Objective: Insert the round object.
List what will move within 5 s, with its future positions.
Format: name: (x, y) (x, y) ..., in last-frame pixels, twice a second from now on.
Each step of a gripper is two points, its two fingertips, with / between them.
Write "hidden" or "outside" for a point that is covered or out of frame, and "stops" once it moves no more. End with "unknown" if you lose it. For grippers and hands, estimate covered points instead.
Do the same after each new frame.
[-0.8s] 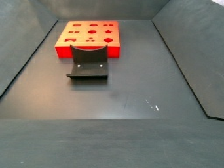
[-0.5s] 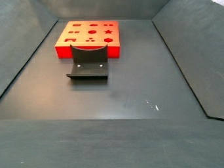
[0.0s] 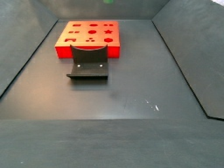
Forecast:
green cylinder peg: (108, 1) (99, 4) (89, 9) (90, 16) (90, 16) (89, 13) (90, 14) (91, 18) (92, 18) (92, 19) (92, 22)
robot gripper: outside outside (84, 4)/(95, 5) (85, 11)/(96, 13) (85, 12)/(95, 14) (84, 9)/(94, 11) (85, 10)/(95, 11) (86, 14)/(96, 15) (86, 14)/(97, 16) (86, 15)/(97, 16) (86, 19)/(97, 20)

